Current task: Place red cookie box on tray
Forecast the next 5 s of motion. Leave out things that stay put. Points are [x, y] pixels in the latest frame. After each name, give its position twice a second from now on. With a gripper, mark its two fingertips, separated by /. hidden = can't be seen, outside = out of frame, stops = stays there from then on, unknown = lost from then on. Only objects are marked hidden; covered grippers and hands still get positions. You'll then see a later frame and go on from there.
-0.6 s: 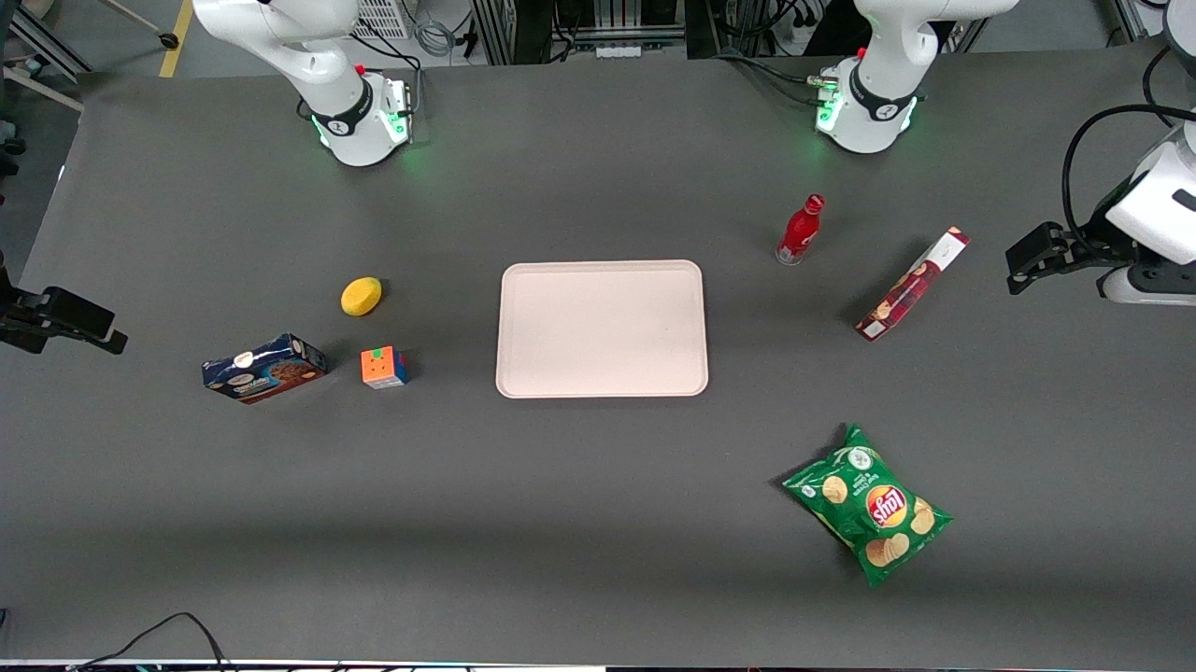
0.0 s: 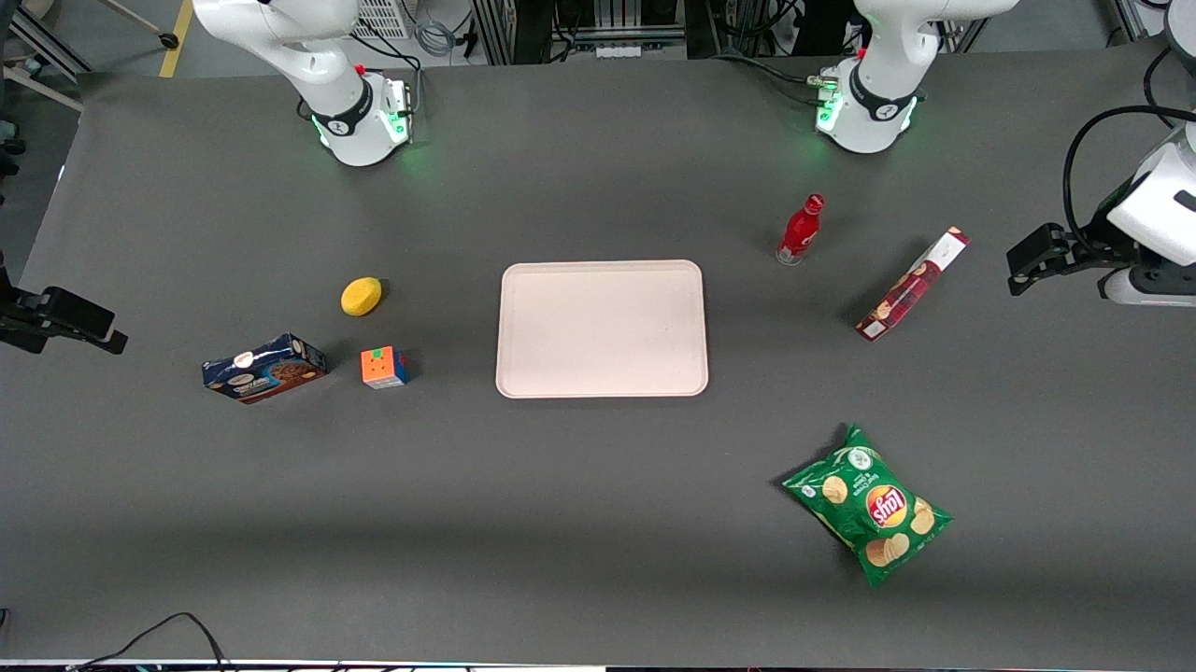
red cookie box: [914, 284] [914, 284] [914, 284] [914, 284] [914, 284] [914, 284] [914, 284] [914, 284] [914, 284] [939, 290] [973, 298]
gripper: [1015, 288]/[1098, 291] [1011, 285]/[1093, 288] [1022, 263]/[1107, 286] [987, 248]/[1050, 285] [958, 239]/[1013, 271] [925, 251]/[974, 280] [909, 261]/[951, 294] [897, 269]/[937, 301] [889, 277]/[927, 309] [898, 292]/[913, 306] [950, 307]/[961, 317]

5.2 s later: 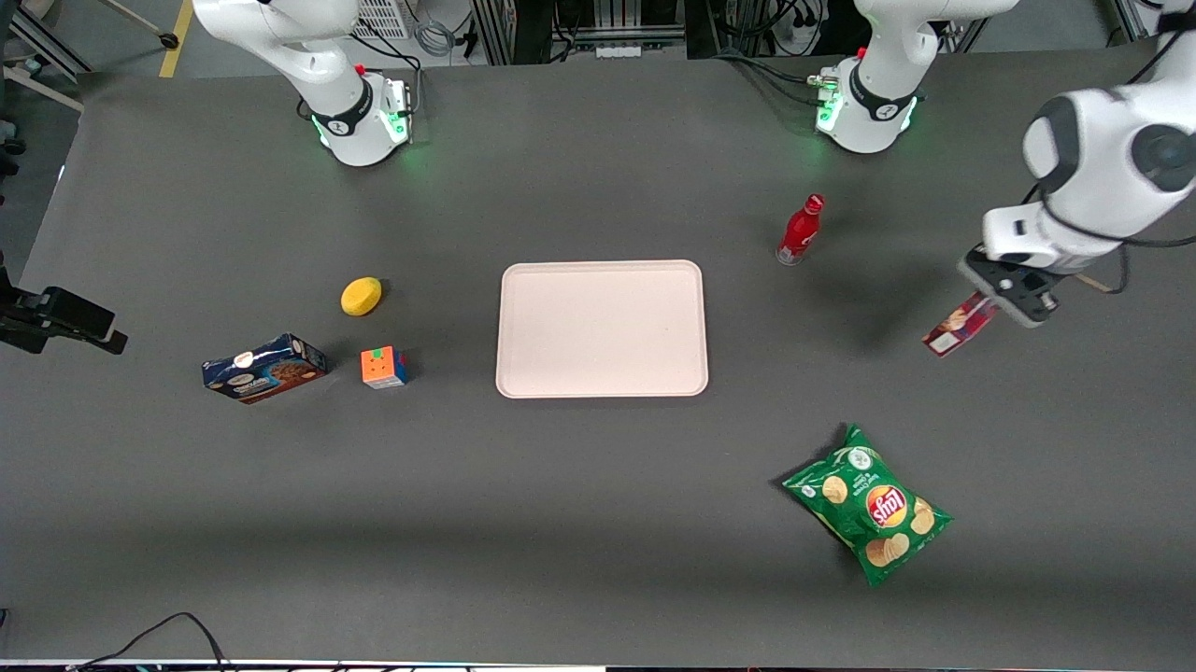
red cookie box: [983, 301] [1064, 270] [972, 265] [817, 256] [754, 273] [690, 290] [677, 306] [674, 317] stops
gripper: [975, 299]/[987, 309] [1054, 261]/[1069, 272] [976, 249]/[994, 257] [802, 238]/[819, 240] [683, 254]/[698, 253] [668, 289]/[681, 289] [665, 311]/[677, 310] [663, 323]/[675, 323] [660, 337]/[682, 335] [646, 340]/[695, 336] [656, 338]/[711, 337]

